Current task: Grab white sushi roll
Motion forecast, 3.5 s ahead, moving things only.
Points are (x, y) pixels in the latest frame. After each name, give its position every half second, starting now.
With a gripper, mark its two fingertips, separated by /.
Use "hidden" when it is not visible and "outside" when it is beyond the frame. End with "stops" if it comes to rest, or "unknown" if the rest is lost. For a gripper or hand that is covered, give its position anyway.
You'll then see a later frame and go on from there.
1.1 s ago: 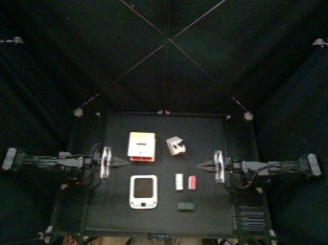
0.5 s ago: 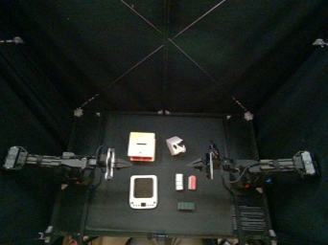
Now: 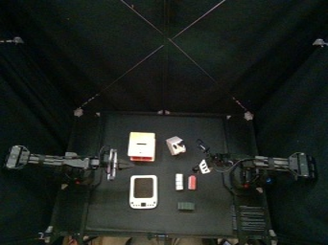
robot's right gripper: (189, 170)/(189, 170) (191, 172)/(191, 172) (186, 179)/(186, 179) (178, 182)/(183, 180) (173, 182)/(183, 178) (174, 183)/(183, 179) (175, 183)/(183, 179) (173, 182)/(180, 178)

